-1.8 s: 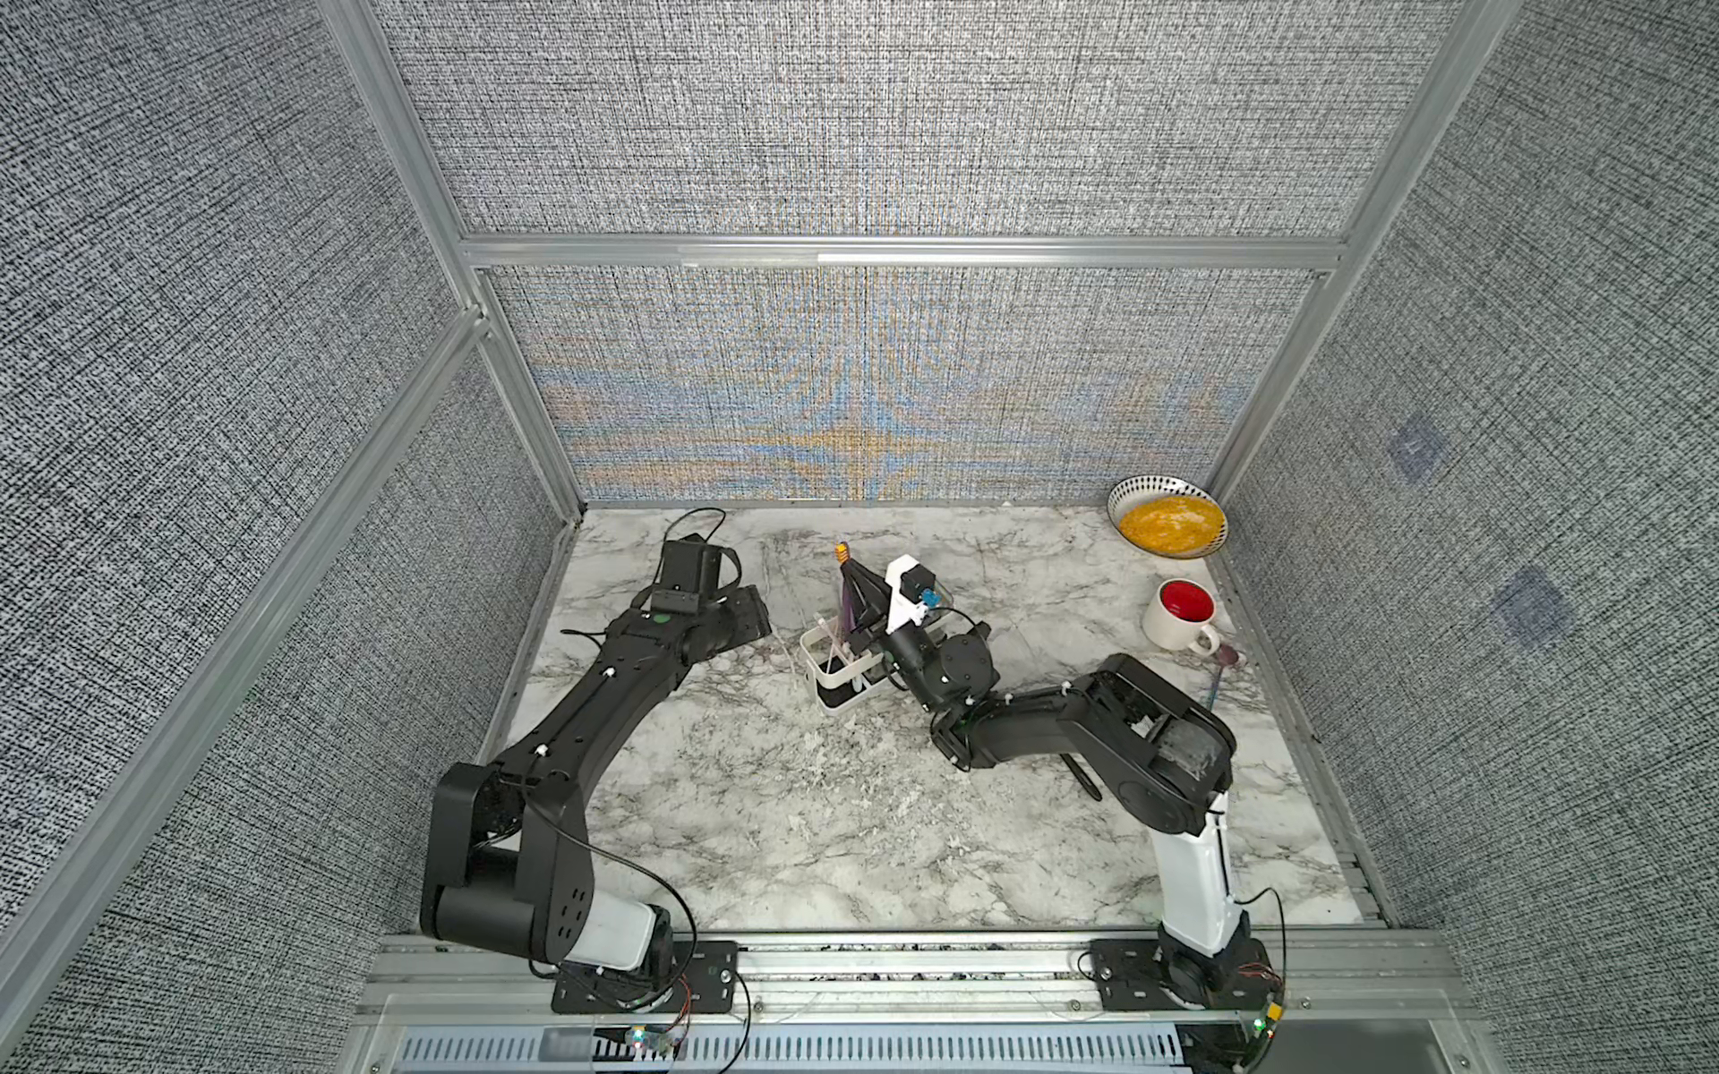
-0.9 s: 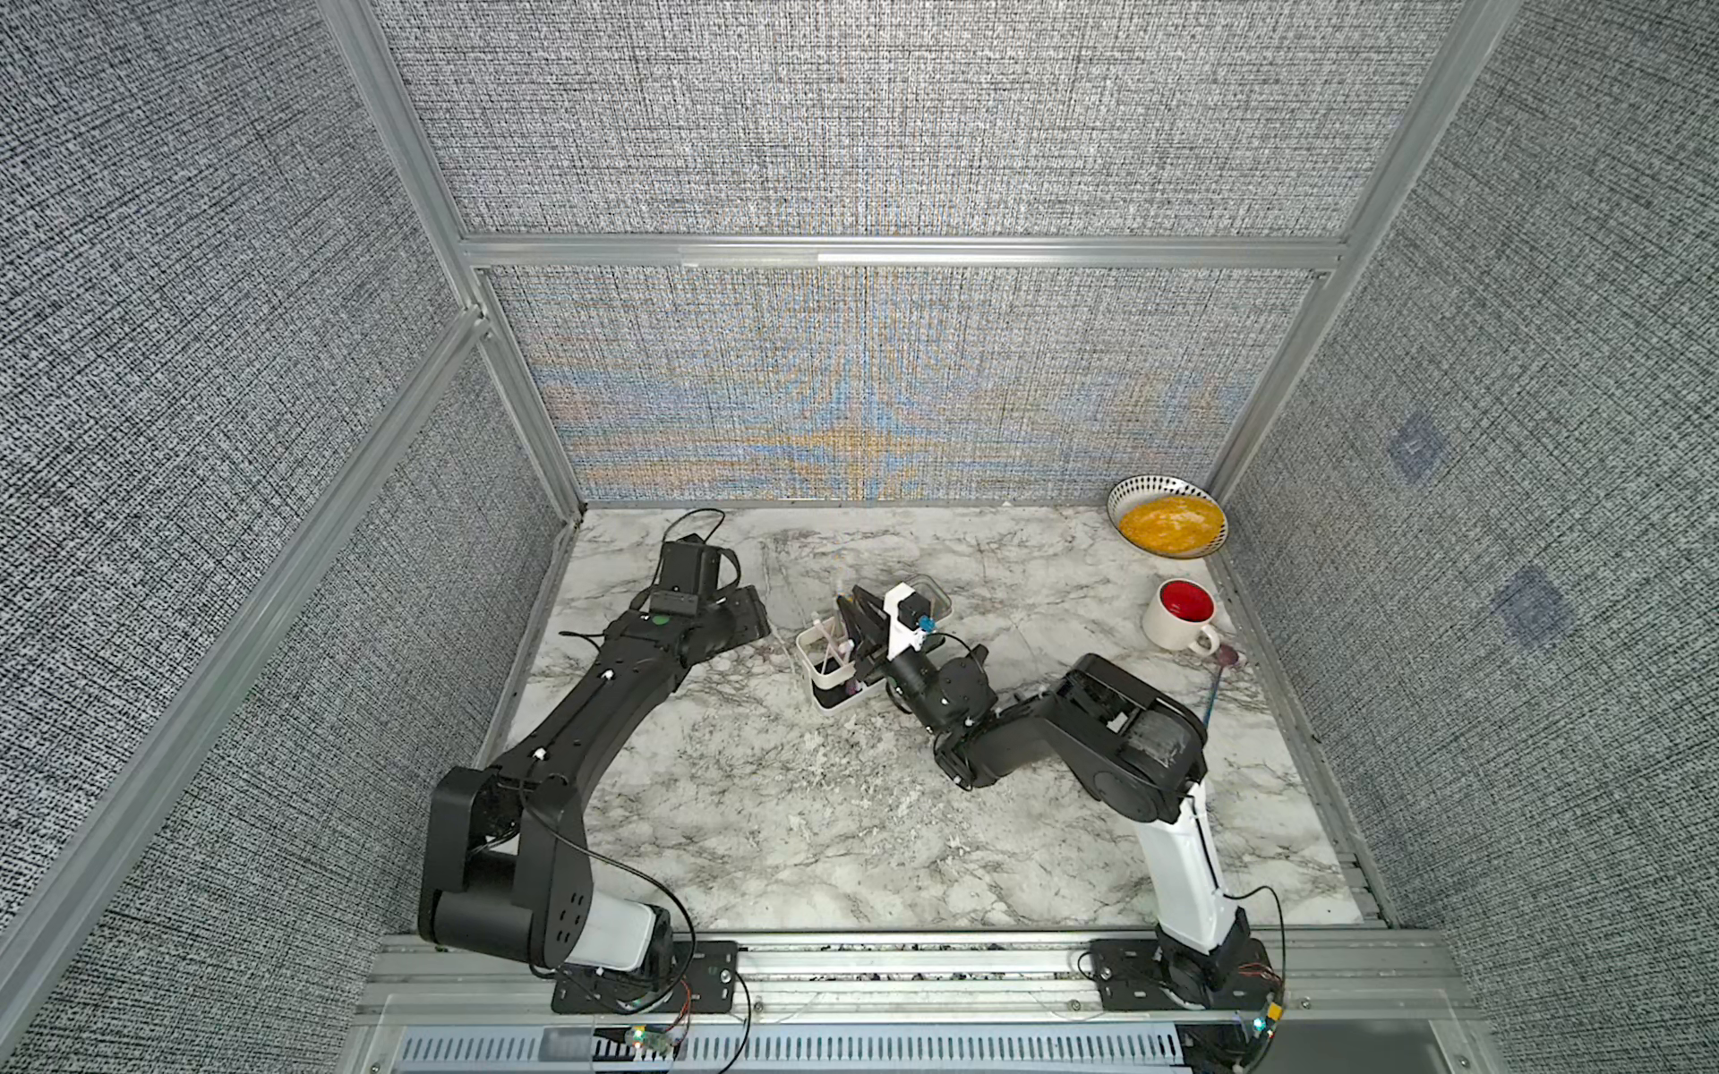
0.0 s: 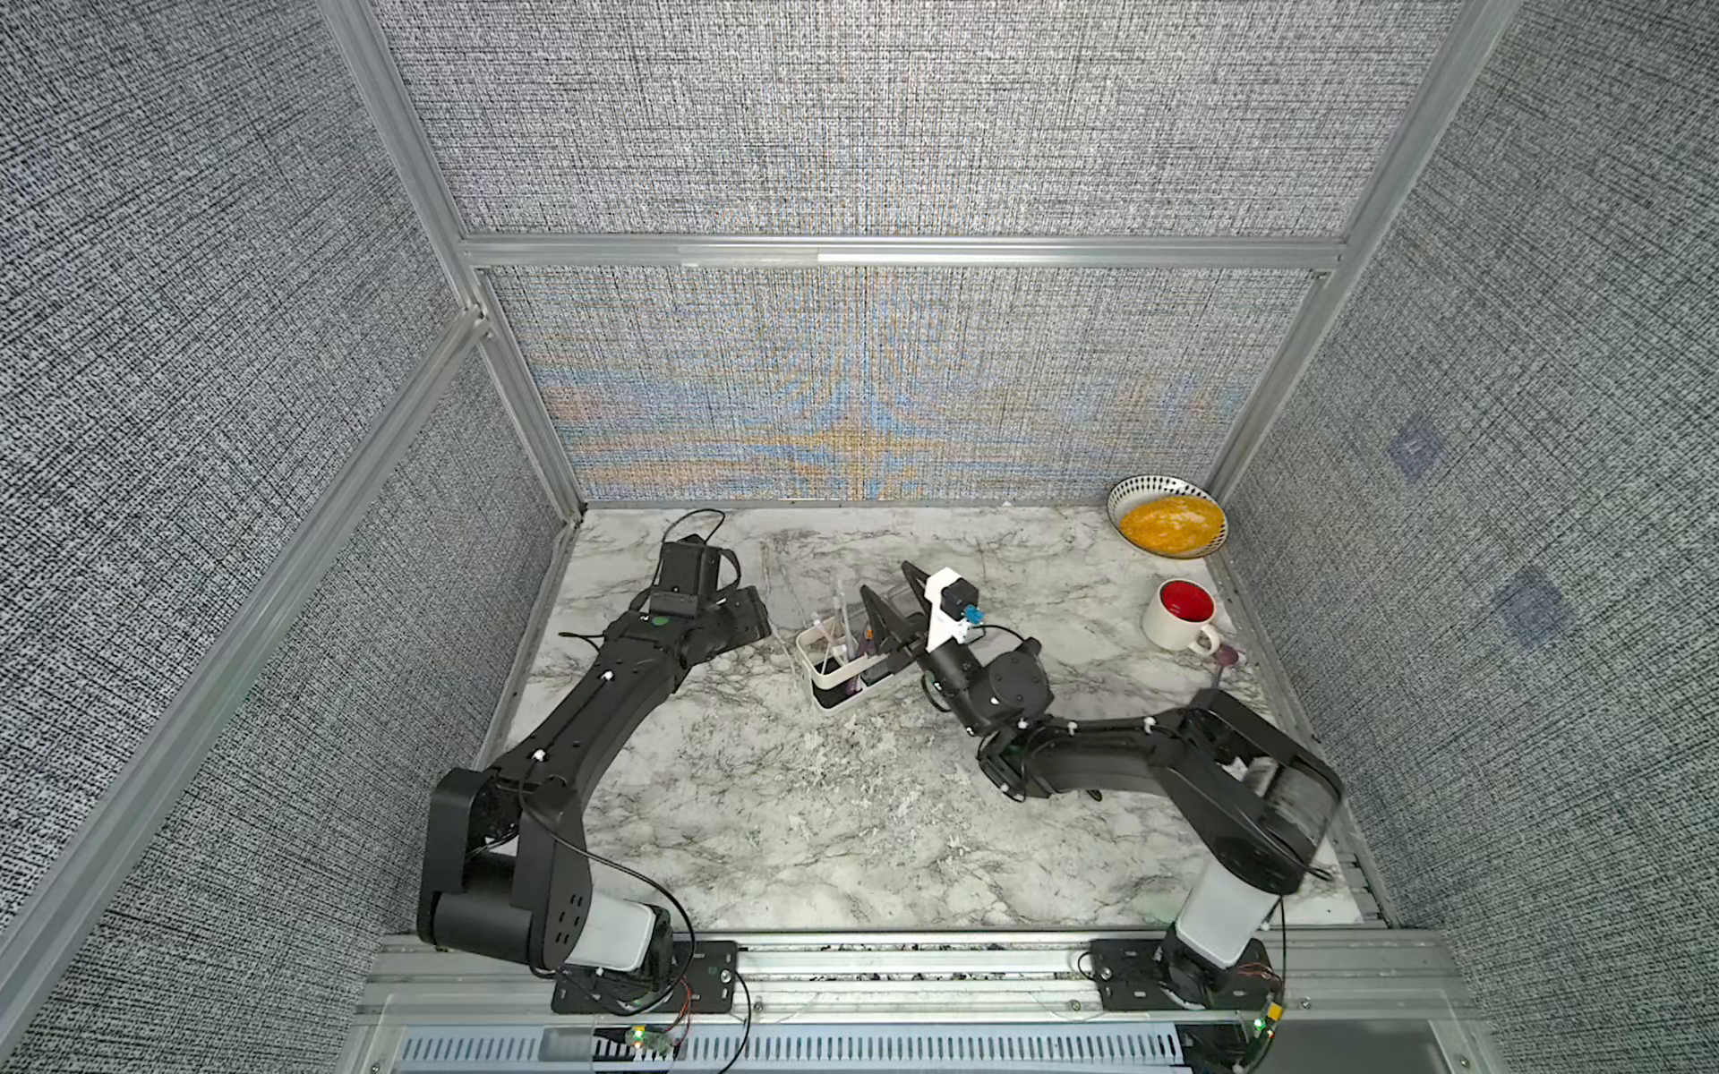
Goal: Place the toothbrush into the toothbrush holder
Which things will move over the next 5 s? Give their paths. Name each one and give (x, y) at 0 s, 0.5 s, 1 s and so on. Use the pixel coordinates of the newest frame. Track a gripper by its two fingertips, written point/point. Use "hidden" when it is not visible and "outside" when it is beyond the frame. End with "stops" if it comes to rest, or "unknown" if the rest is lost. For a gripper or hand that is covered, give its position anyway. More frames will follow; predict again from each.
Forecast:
black toothbrush: (1061, 752) (1061, 749) (1061, 747) (1050, 746) (1037, 744) (1033, 746) (1028, 756) (1000, 726) (923, 662) (861, 628) (852, 611)
robot's right gripper: (866, 585)/(904, 564) (986, 609)/(1031, 603) (1017, 702)/(1059, 705) (1026, 735)/(1053, 738) (1006, 732)/(1036, 734) (1018, 742)/(1042, 741) (1015, 737)/(1018, 737) (1005, 710)/(1009, 710) (913, 638)/(917, 637) (855, 601)/(859, 599) (846, 584)/(850, 582)

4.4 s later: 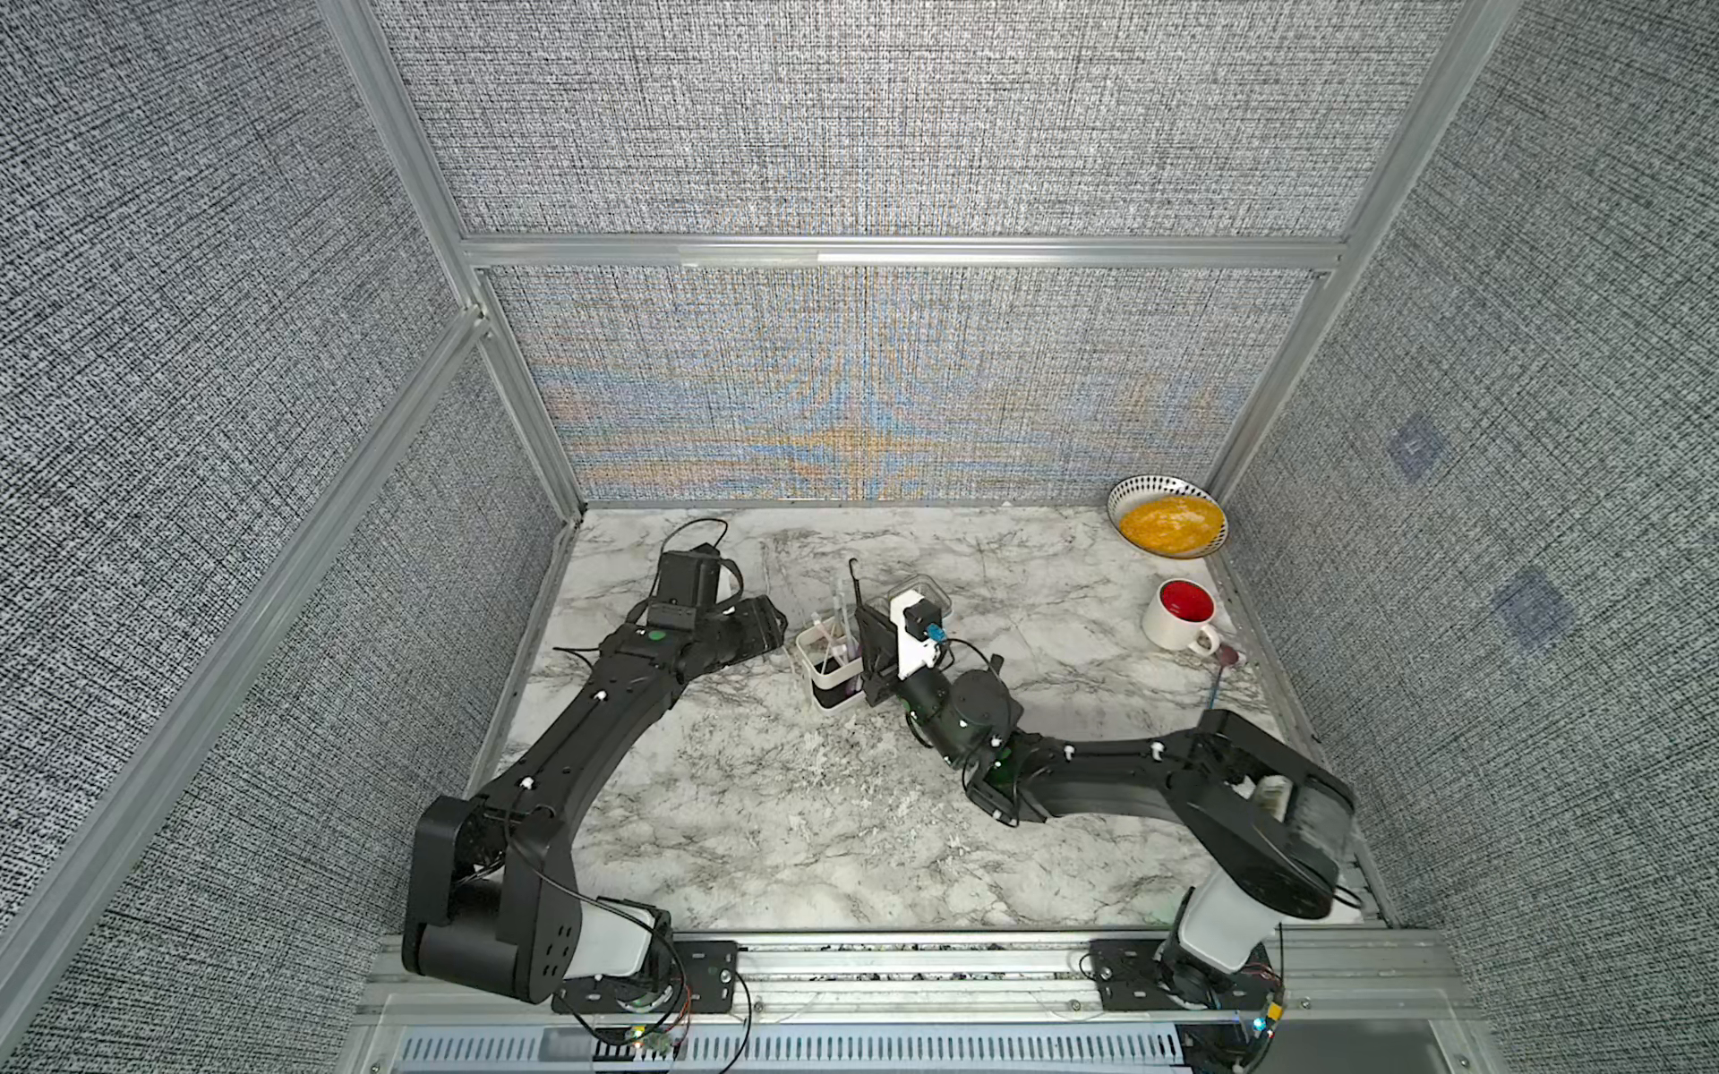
purple toothbrush with orange head: (851, 655) (851, 655) (851, 655) (850, 663) (839, 676) stops
robot's right gripper: (860, 609)/(864, 608) (846, 581)/(850, 580) (848, 595)/(852, 593) (848, 609)/(854, 607) (845, 615)/(867, 606) (873, 621)/(908, 605) (853, 713)/(882, 697) (874, 639)/(899, 633) (849, 645)/(866, 638) (851, 641)/(864, 636) (879, 690)/(895, 684)

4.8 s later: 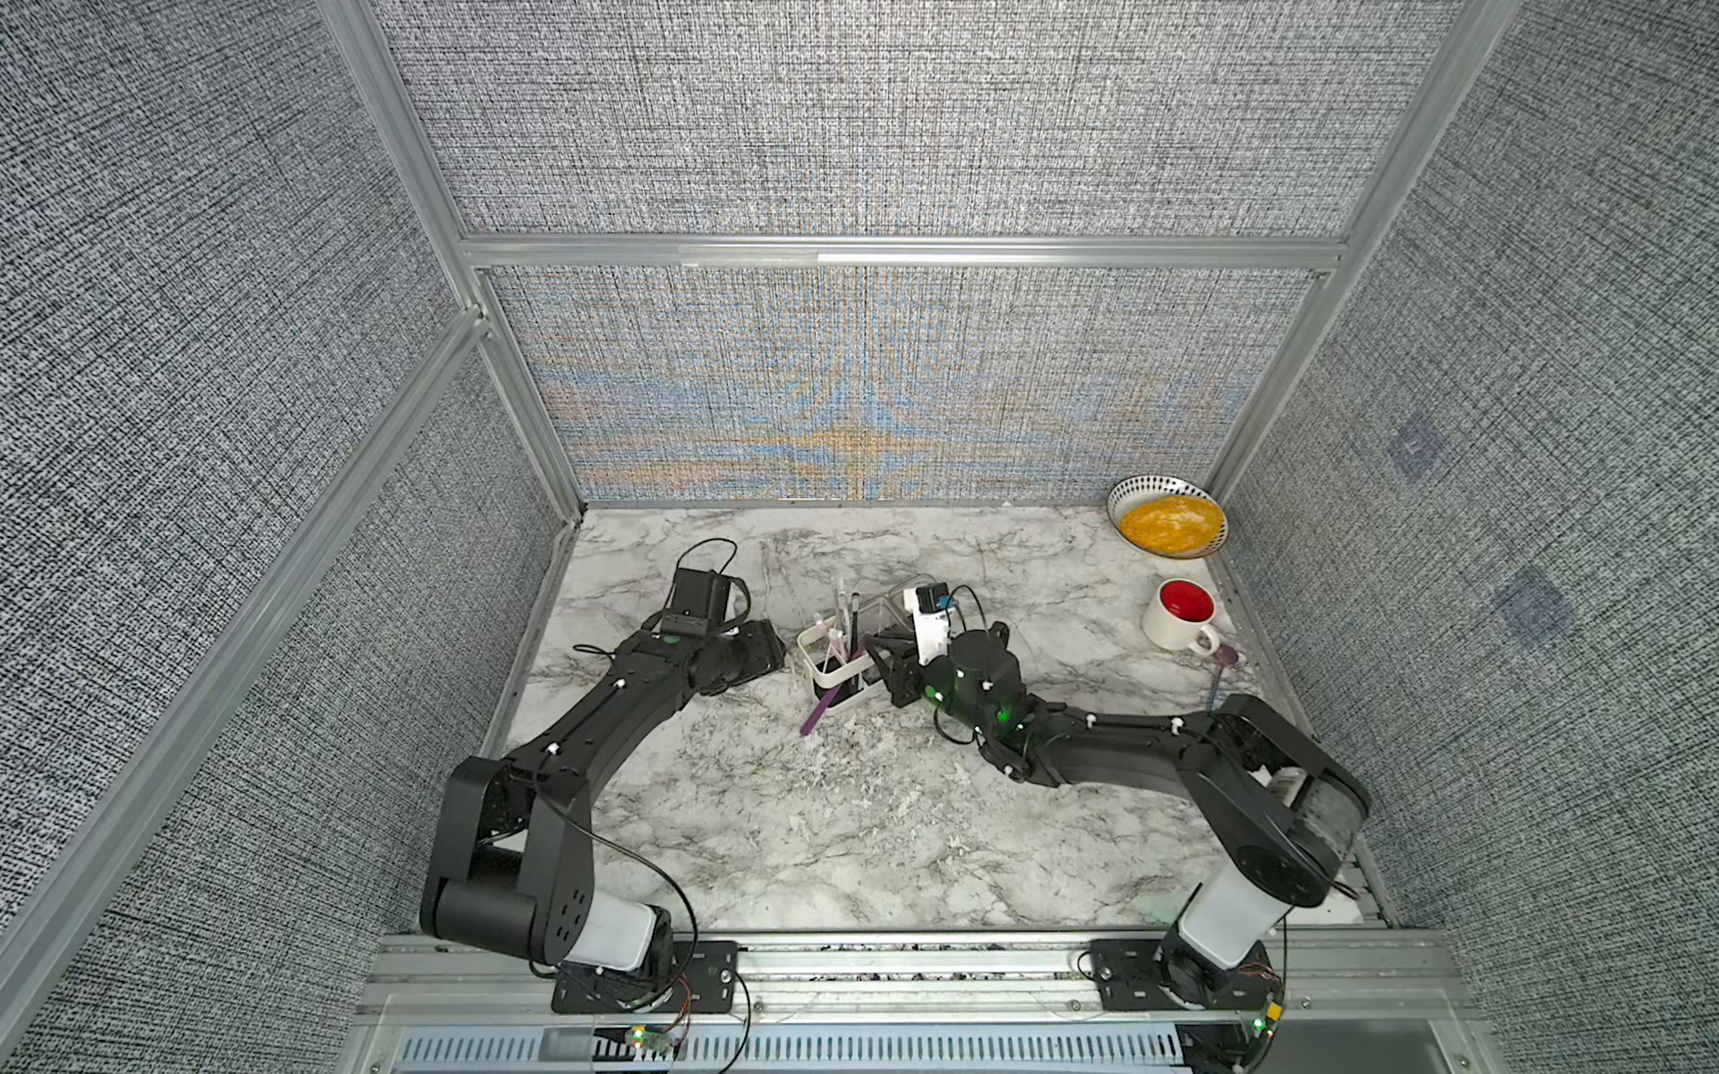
purple toothbrush with orange head: (838, 687) (838, 686) (838, 685) (837, 682) (836, 678) (835, 677) (835, 677) (835, 677) (838, 677) (850, 664) (858, 654)
robot's right gripper: (866, 641)/(880, 636) (845, 741)/(861, 733) (821, 709)/(836, 702) (818, 698)/(834, 694) (828, 697)/(838, 695) (858, 701)/(868, 699) (869, 635)/(894, 631) (853, 637)/(876, 633) (852, 632)/(858, 631) (862, 627)/(868, 626) (866, 613)/(872, 612)

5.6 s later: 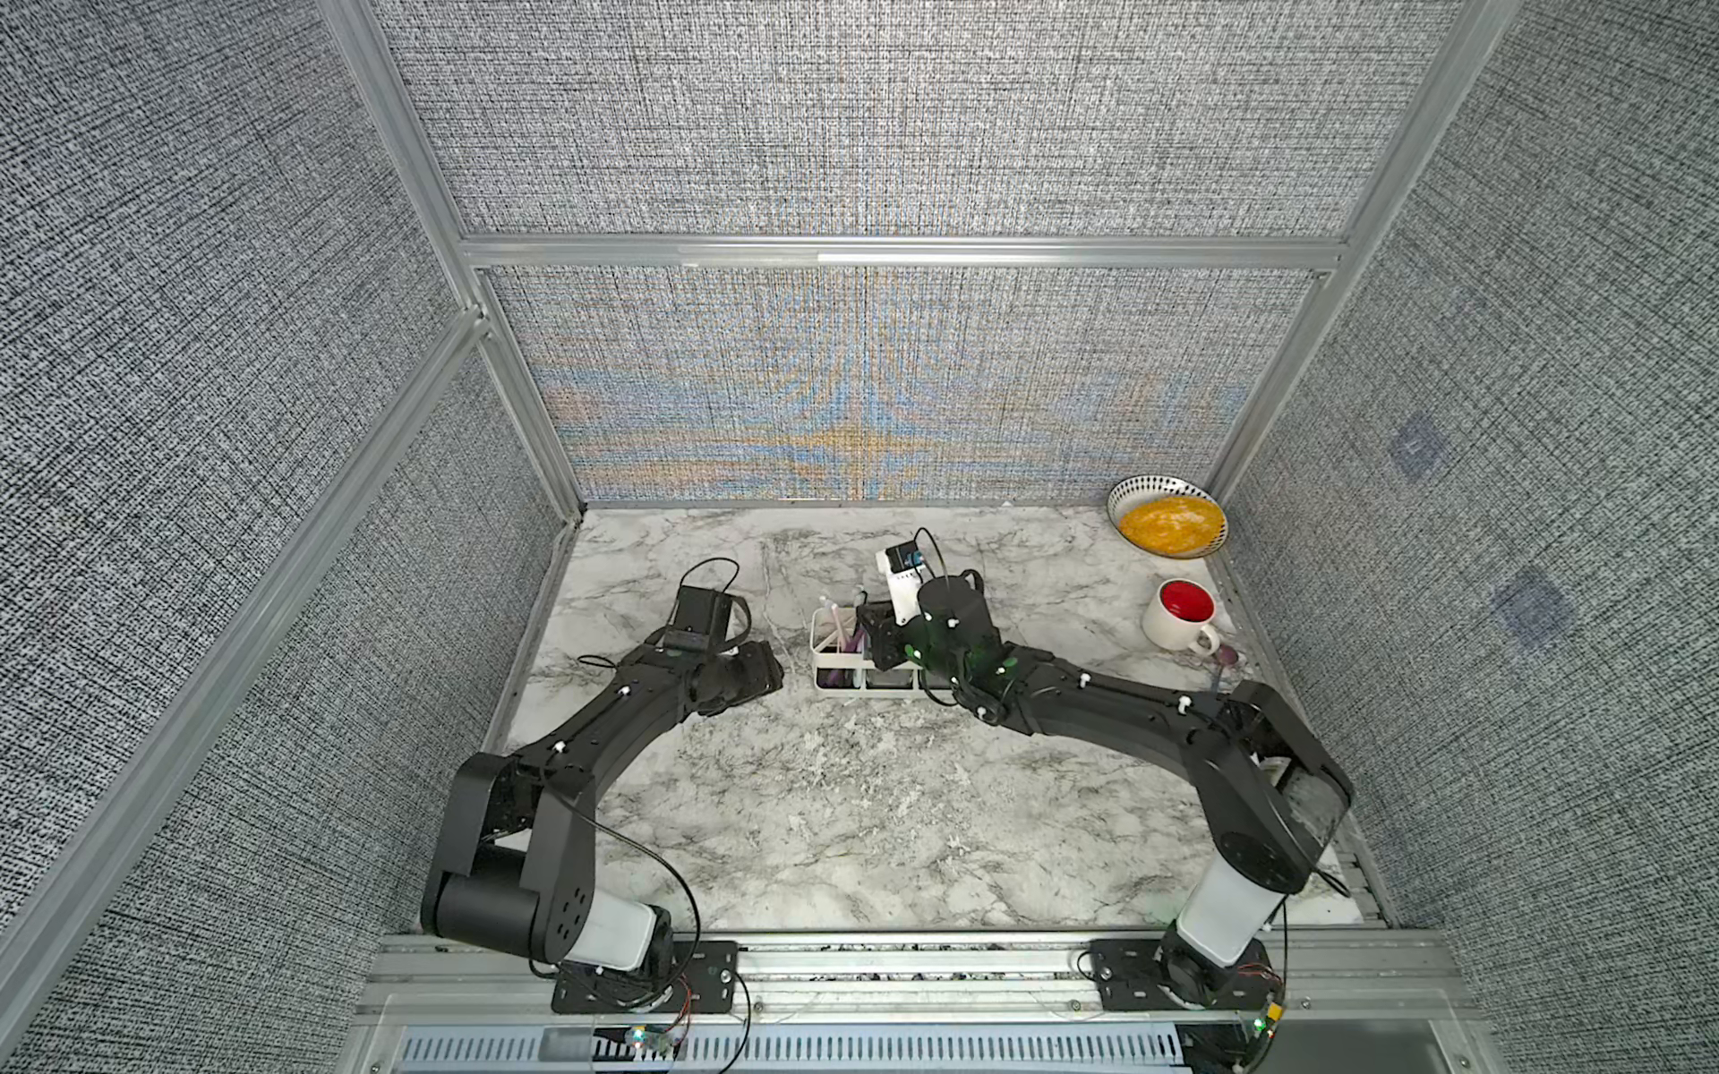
robot's right gripper: (858, 611)/(865, 608) (862, 629)/(881, 621) (874, 624)/(908, 611) (875, 628)/(912, 616) (855, 642)/(890, 632) (856, 637)/(871, 633) (861, 613)/(866, 612) (853, 612)/(857, 609) (828, 619)/(832, 616) stops

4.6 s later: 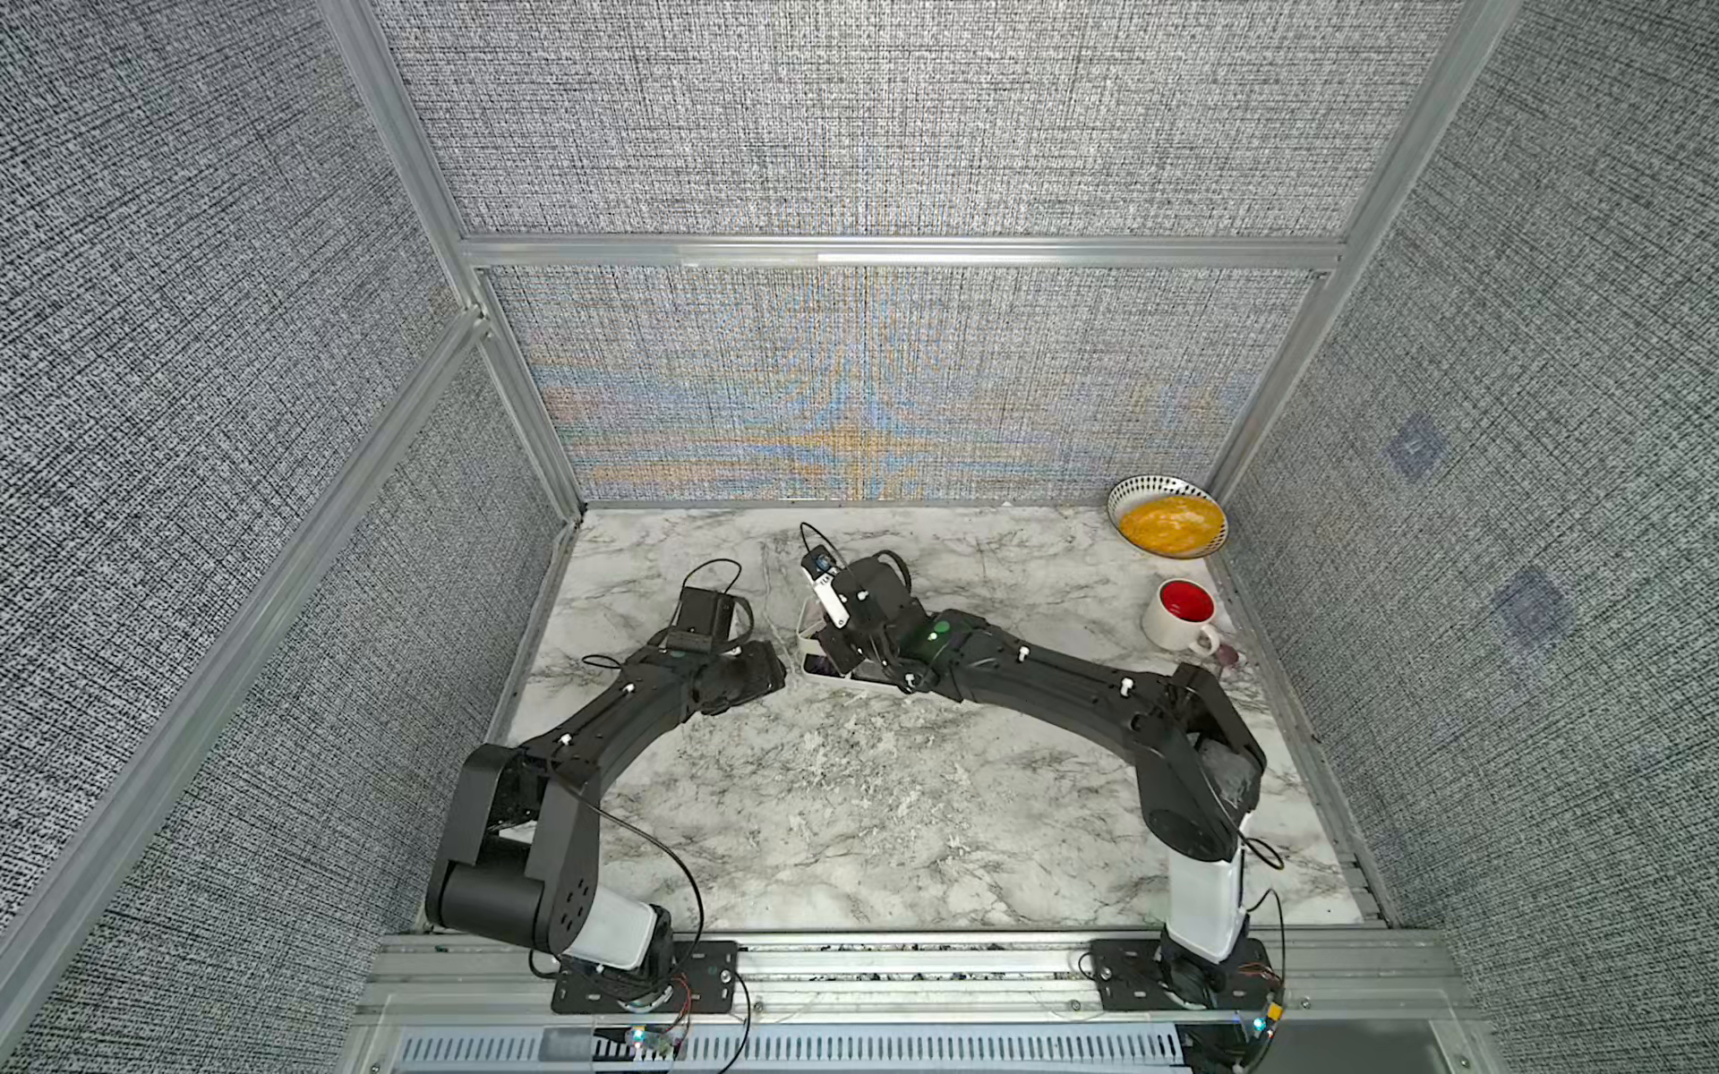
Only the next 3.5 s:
robot's left gripper: (744, 687)/(784, 671) (744, 687)/(784, 671) (743, 685)/(783, 670) (743, 686)/(783, 670) (713, 664)/(756, 649) (637, 666)/(706, 650) (613, 651)/(680, 642) (639, 661)/(706, 658)
robot's right gripper: (827, 615)/(831, 612) (834, 628)/(838, 624) (828, 642)/(842, 627) (838, 636)/(871, 608) (957, 622)/(1016, 602) (1097, 633)/(1164, 645) (1111, 655)/(1179, 666) (1100, 648)/(1169, 652)

